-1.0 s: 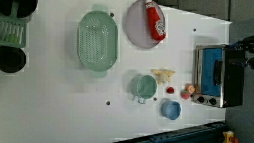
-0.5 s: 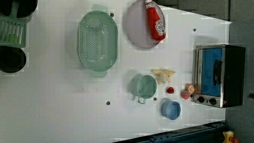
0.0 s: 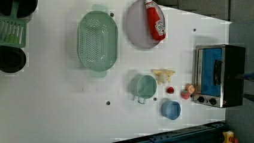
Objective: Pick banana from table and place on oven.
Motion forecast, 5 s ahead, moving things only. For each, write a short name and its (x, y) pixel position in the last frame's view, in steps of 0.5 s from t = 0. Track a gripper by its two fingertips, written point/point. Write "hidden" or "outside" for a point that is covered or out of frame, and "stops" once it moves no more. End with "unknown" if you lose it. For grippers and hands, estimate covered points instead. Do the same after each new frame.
peeled toy banana: (163, 75) (163, 75) (163, 76) (164, 78) (165, 76) (177, 76) (199, 77) (223, 77) (248, 77) (247, 77) (242, 76)
black two-finger gripper: (234, 77)/(242, 95) (185, 73)/(193, 87) (172, 69)/(180, 82) (162, 72)/(171, 83) (164, 71)/(169, 79) (178, 71)/(182, 79) outside outside outside outside outside

